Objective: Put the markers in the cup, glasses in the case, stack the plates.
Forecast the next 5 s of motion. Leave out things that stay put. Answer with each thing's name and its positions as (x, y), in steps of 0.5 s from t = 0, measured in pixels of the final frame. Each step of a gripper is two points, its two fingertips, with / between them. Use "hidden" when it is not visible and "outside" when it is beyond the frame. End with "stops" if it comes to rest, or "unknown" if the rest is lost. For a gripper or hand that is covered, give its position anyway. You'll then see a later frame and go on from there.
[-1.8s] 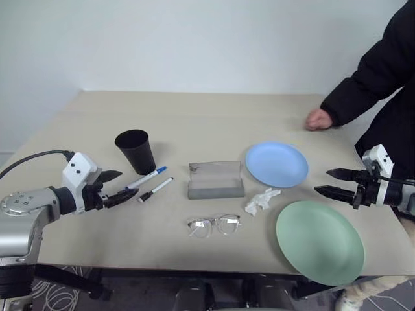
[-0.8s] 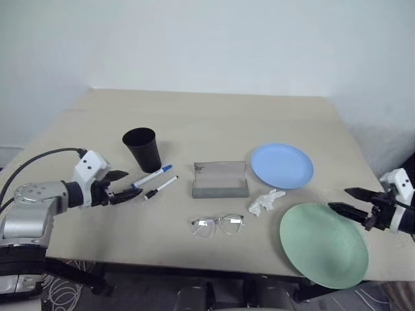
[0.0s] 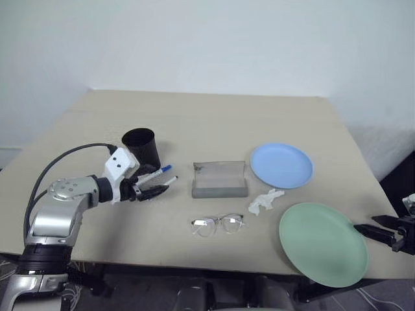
green plate: (324, 245) (323, 244) (320, 231) (314, 204) (285, 155) (279, 160) (277, 160) stops
crumpled white tissue: (265, 201) (265, 201) (263, 200) (262, 200) (262, 200) (262, 200) (261, 199) (260, 199) (259, 199) (258, 197) (276, 149)
left gripper: (170, 186)/(156, 168) (171, 187)/(157, 170) (172, 189)/(158, 172) (172, 190)/(159, 174) (176, 186)/(161, 170) (177, 185)/(162, 169) (177, 184)/(163, 167) (176, 183)/(164, 164) (176, 183)/(164, 164) (176, 185)/(164, 167) (180, 184)/(166, 167)
right gripper: (353, 225)/(371, 217) (340, 231)/(356, 222) (339, 212)/(348, 209) (337, 183)/(340, 184) (313, 148)/(315, 150) (305, 155)/(307, 156) (285, 176)/(291, 169) (265, 198)/(274, 181) (254, 204)/(266, 185) (252, 200)/(259, 193) (272, 151)/(277, 148)

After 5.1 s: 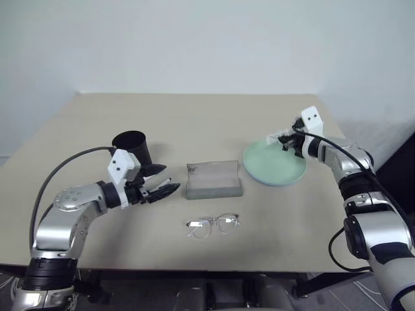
green plate: (274, 161) (274, 161) (276, 161) (277, 161) (280, 162) stops
crumpled white tissue: (281, 137) (283, 152) (286, 154) (288, 154) (292, 155) stops
clear-framed glasses: (213, 224) (213, 224) (214, 224) (215, 224) (217, 224) (218, 222) (219, 220) (219, 220) (224, 216) (228, 212) (228, 213)
left gripper: (181, 184)/(167, 167) (204, 189)/(193, 169) (218, 203)/(214, 177) (218, 219)/(215, 192) (220, 223)/(218, 199) (222, 225)/(220, 203) (221, 217)/(220, 213) (221, 216)/(220, 213) (225, 212)/(223, 209) (228, 208)/(227, 204) (228, 208)/(227, 205)
right gripper: (278, 139)/(281, 136) (281, 142)/(297, 130) (283, 162)/(296, 141) (285, 188)/(290, 161) (284, 186)/(290, 160) (284, 185)/(291, 159) (283, 184)/(290, 158) (282, 185)/(290, 158) (280, 184)/(287, 157) (278, 183)/(285, 157) (277, 182)/(283, 156)

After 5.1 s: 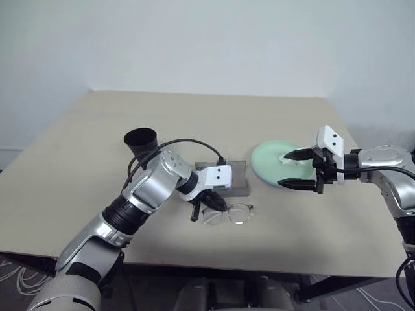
clear-framed glasses: (227, 214) (221, 207) (222, 165) (224, 173) (226, 185) (226, 186) (226, 186) (225, 187) hidden hidden hidden
gray glasses case: (221, 179) (222, 179) (222, 179) (224, 179) (224, 179) (224, 180) (224, 180) (222, 185) (222, 199) stops
left gripper: (227, 210)/(226, 206) (221, 203)/(220, 199) (221, 161)/(220, 157) (222, 170)/(221, 167) (228, 183)/(226, 179) (236, 154)/(231, 136) (220, 148)/(209, 132) (221, 167)/(215, 150) (219, 187)/(215, 170) (194, 176)/(190, 170) (185, 184)/(175, 168)
right gripper: (277, 182)/(283, 156) (276, 182)/(283, 156) (275, 182)/(281, 156) (275, 181)/(282, 155) (274, 181)/(281, 155) (272, 181)/(280, 155) (270, 181)/(278, 155) (268, 180)/(276, 155) (267, 181)/(274, 155) (269, 178)/(276, 154) (265, 178)/(272, 154)

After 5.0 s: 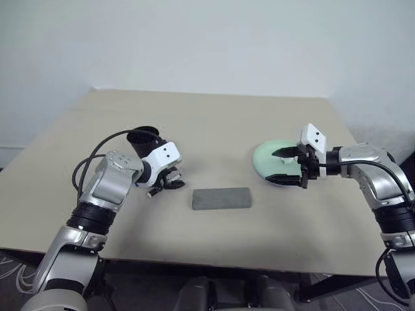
black-capped marker: (163, 187) (163, 187) (166, 188) (173, 156) (175, 113) (143, 115) (143, 124) hidden hidden (148, 153) (148, 153)
left gripper: (185, 184)/(175, 168) (181, 187)/(170, 173) (177, 187)/(172, 181) (181, 154)/(178, 150) (181, 110)/(177, 107) (147, 110)/(142, 108) (147, 118)/(142, 116) (157, 115)/(138, 108) (157, 129)/(136, 116) (145, 179)/(127, 166) (143, 187)/(127, 176)

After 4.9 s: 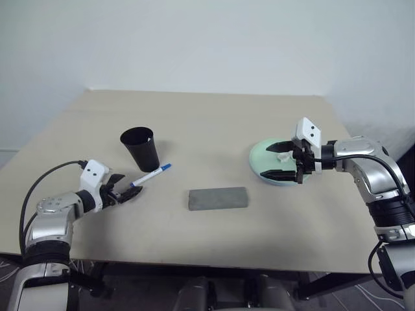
blue-capped marker: (150, 176) (151, 177) (152, 177) (160, 189) (160, 194) (159, 193) (158, 193) (157, 194) (157, 196) (179, 149) (149, 115)
left gripper: (143, 187)/(126, 175) (144, 188)/(133, 181) (146, 189)/(139, 184) (145, 202)/(140, 197) (130, 214)/(126, 207) (162, 194)/(151, 176) (174, 192)/(161, 175) (175, 194)/(162, 177) (171, 193)/(164, 185) (191, 143)/(186, 139) (156, 107)/(150, 104)
right gripper: (260, 174)/(266, 149) (259, 174)/(265, 149) (258, 174)/(263, 149) (256, 174)/(262, 149) (255, 174)/(261, 149) (254, 174)/(260, 149) (252, 174)/(258, 149) stops

